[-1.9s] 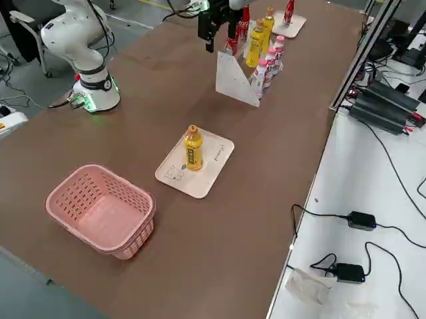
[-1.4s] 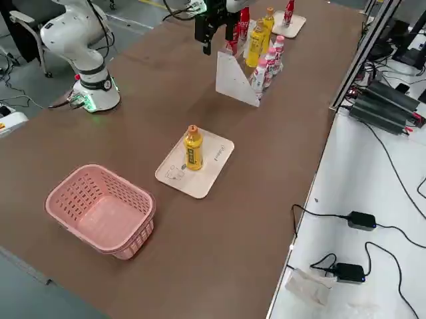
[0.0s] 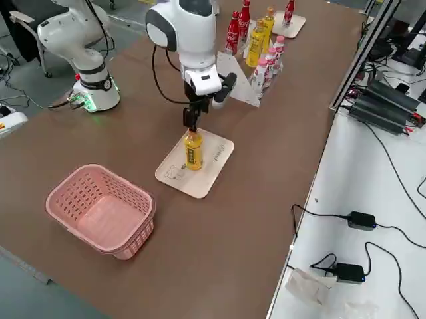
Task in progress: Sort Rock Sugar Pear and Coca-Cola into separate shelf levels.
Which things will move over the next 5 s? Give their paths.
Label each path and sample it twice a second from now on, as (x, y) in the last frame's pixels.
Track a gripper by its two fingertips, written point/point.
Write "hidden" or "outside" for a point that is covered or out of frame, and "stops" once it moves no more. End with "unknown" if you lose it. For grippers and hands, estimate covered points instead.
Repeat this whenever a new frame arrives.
yellow pear drink bottle: (194, 149) (194, 149) (194, 149) (194, 149) (194, 149) (194, 149) (194, 149) (194, 149) (194, 149) (199, 137) (203, 125)
red Coca-Cola bottle: (289, 12) (289, 12) (291, 8) (294, 3) hidden hidden hidden hidden (261, 3) (259, 5) (257, 8)
robot's left gripper: outside (290, 3)/outside (290, 3)/outside outside outside outside outside outside outside outside outside
robot's right gripper: (193, 131)/(205, 113) (189, 139)/(201, 121) (188, 139)/(199, 122) (186, 141)/(197, 124) (186, 140)/(195, 126) (189, 139)/(197, 126) (189, 139)/(197, 126) (191, 137)/(196, 128) (192, 136)/(196, 129) (193, 132)/(197, 125) (203, 111)/(207, 104)

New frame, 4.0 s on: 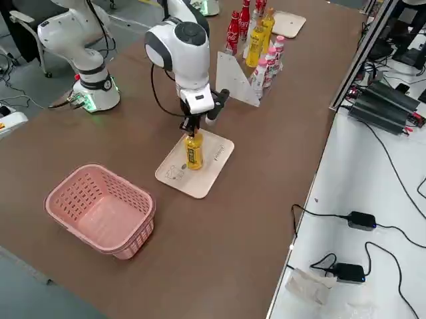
yellow pear drink bottle: (194, 149) (199, 137) (203, 125) (220, 94) (233, 68) (244, 49) (250, 43) (252, 41) (250, 42) (248, 47) (247, 51)
red Coca-Cola bottle: (261, 3) (259, 5) (257, 8) hidden (258, 11) stops
robot's right gripper: (192, 136)/(196, 129) (193, 132)/(197, 125) (203, 111)/(207, 104) (223, 74)/(226, 68) (236, 44)/(239, 38) (247, 24)/(250, 19) (255, 18)/(258, 14) (256, 16)/(259, 11) (257, 20)/(260, 16) (250, 30)/(253, 26) (251, 34)/(254, 29)

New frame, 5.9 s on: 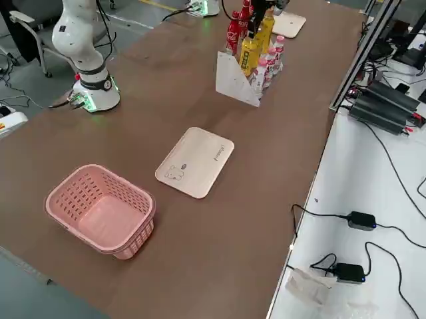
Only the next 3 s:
robot's right gripper: (251, 37)/(254, 33) (251, 42)/(255, 38) (251, 42)/(257, 35) (257, 47)/(269, 35) (246, 75)/(259, 58) (208, 52)/(228, 38) (194, 58)/(217, 46)

